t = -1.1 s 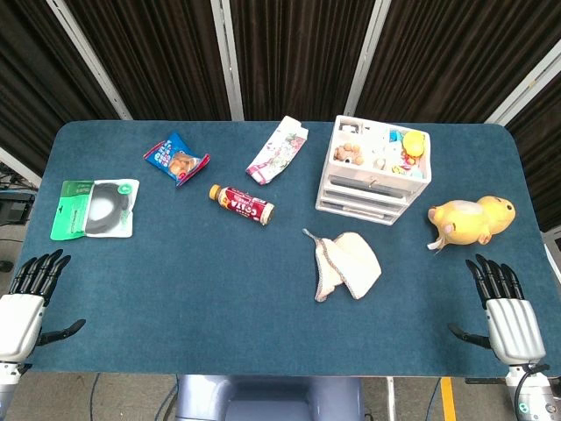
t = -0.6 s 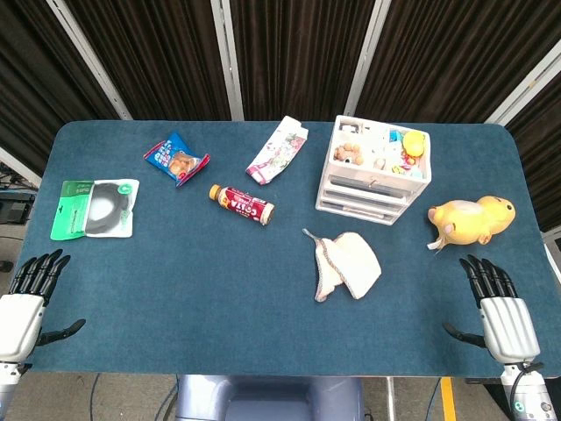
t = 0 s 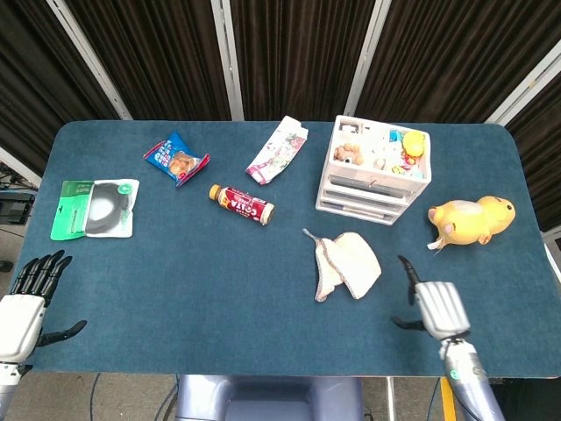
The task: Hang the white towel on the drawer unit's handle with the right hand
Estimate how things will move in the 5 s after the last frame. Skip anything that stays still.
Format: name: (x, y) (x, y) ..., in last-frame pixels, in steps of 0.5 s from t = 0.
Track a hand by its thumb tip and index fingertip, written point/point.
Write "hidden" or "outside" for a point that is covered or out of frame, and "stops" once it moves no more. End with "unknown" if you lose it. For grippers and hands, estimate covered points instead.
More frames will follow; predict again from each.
white towel: (345, 265) (345, 265) (345, 265) (344, 265) (337, 272) (351, 256) (374, 236) (385, 227) (391, 228) (400, 228) (398, 230)
right robot hand: (392, 318)/(399, 255) (349, 300)/(352, 246) (337, 296)/(340, 246) (334, 284)/(335, 259) (331, 277)/(334, 261) (353, 268)/(355, 243) (380, 250)/(389, 223) (395, 246)/(406, 219) (400, 246)/(412, 221) (409, 246)/(420, 222) (407, 250)/(419, 224)

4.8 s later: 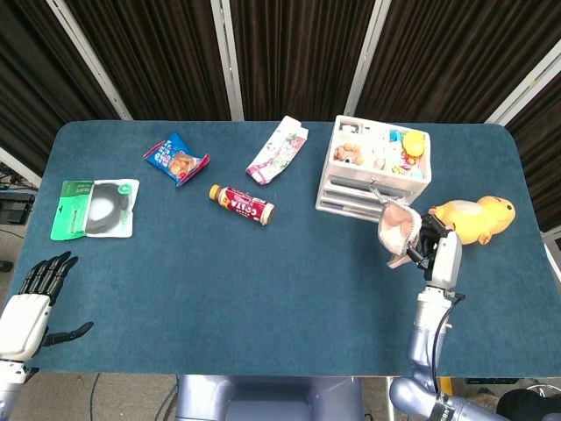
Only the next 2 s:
white towel: (399, 230) (398, 232) (386, 239) (354, 245) (354, 245)
right robot hand: (408, 249)/(419, 224) (407, 251)/(418, 225) (394, 257)/(411, 226) (371, 278)/(401, 225) (405, 310)/(414, 248)

